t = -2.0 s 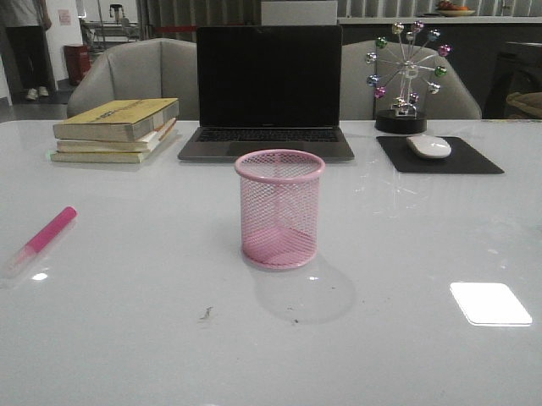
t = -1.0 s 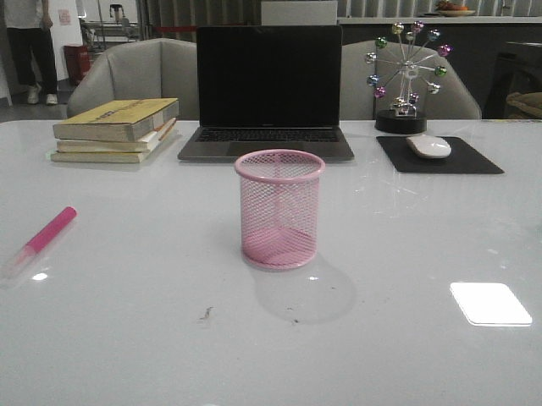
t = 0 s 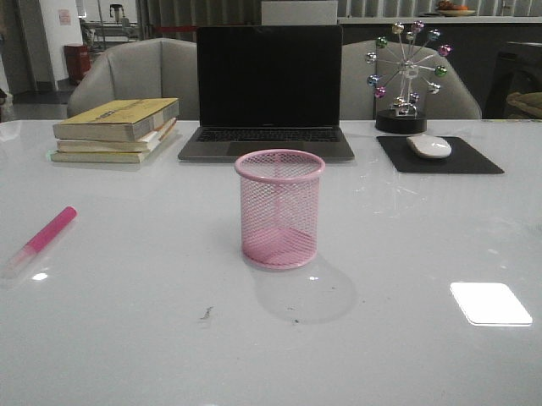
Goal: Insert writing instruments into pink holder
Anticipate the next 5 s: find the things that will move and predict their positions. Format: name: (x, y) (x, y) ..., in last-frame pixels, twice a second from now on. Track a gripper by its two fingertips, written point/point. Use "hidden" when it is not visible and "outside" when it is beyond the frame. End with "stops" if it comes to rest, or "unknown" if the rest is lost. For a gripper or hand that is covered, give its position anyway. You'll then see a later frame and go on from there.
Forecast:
green highlighter pen: hidden hidden hidden hidden hidden hidden hidden hidden (468, 136) (328, 116) (274, 158)
robot's right gripper: outside outside outside outside outside outside (538, 251)/outside outside (448, 35)/(476, 39) outside (245, 128)/(273, 124)

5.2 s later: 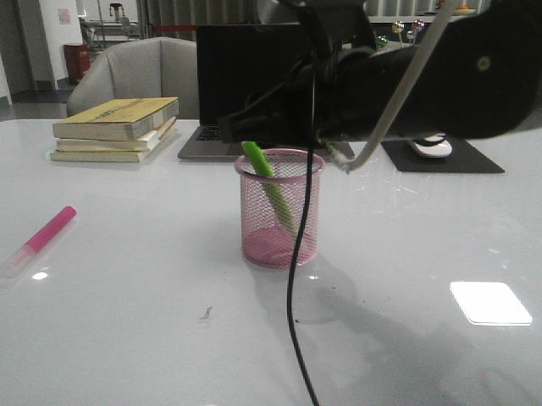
pink highlighter pen: (39, 241) (39, 241) (39, 241) (39, 241) (39, 241) (38, 242) (31, 243) (47, 203) (156, 147) (265, 92) (286, 149)
robot's left gripper: outside outside outside outside/(41, 187) (39, 212)/(87, 215) (47, 224)/(93, 226) (58, 227)/(75, 228) (60, 165)/(77, 166) (164, 5)/(182, 5) (289, 14)/(308, 13) (294, 99)/(312, 98)
robot's right gripper: (242, 125)/(280, 120) (341, 69)/(386, 62) (480, 90)/(519, 80) (501, 120)/(538, 107) stops

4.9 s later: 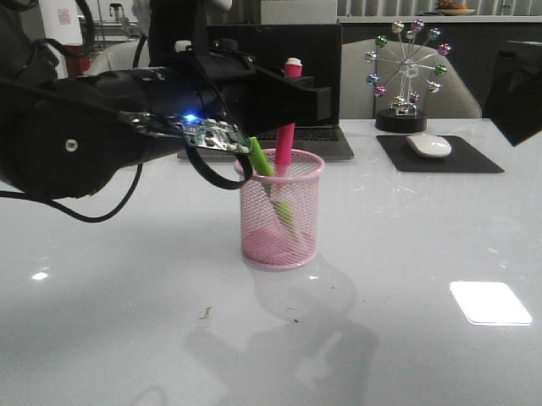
pink highlighter pen: (285, 135) (291, 190) (300, 193) stops
robot's left gripper: (294, 98)/(312, 98) (285, 98)/(322, 97) (249, 41)/(289, 42) outside outside outside outside outside outside stops
robot's right gripper: (502, 121)/(539, 108) (502, 121)/(539, 108) (502, 121)/(539, 108) (502, 121)/(539, 108) (504, 120)/(538, 108) (514, 117)/(529, 111) (514, 117)/(529, 111) (514, 117)/(529, 111) (514, 117)/(529, 111) (513, 118)/(529, 112) outside

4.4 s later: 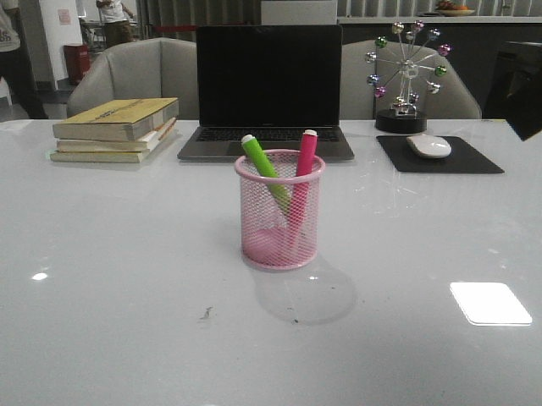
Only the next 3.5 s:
robot's right gripper: (514, 117)/(529, 111) outside outside outside outside outside outside outside

